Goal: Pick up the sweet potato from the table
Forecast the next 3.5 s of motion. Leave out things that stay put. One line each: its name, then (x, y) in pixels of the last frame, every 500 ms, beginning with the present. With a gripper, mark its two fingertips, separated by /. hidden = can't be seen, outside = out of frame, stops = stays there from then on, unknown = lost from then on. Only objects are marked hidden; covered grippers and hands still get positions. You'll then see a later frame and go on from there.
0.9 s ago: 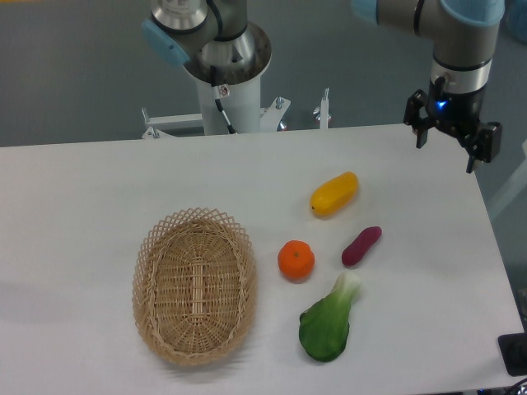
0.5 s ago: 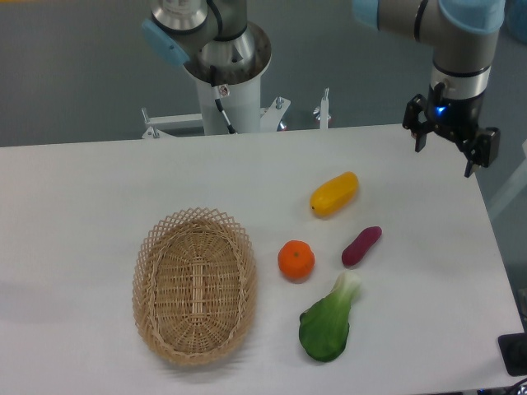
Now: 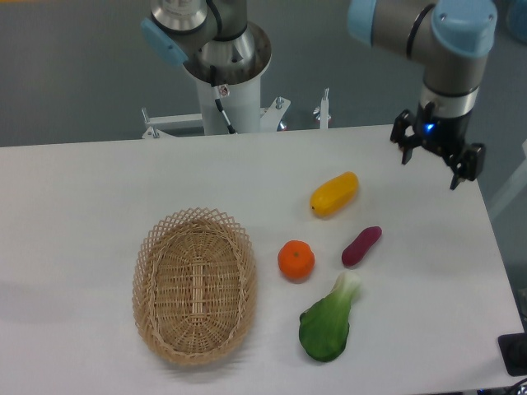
purple sweet potato: (361, 246) (361, 246) (361, 246) (361, 246) (361, 246) (359, 245) (368, 241) (375, 239)
gripper: (458, 180)/(413, 157) (421, 228)/(374, 213) (392, 256)/(351, 236) (375, 255)/(339, 231) (372, 255)/(338, 231) (364, 252)/(345, 239) (365, 251)/(353, 242) (385, 241)/(370, 233)

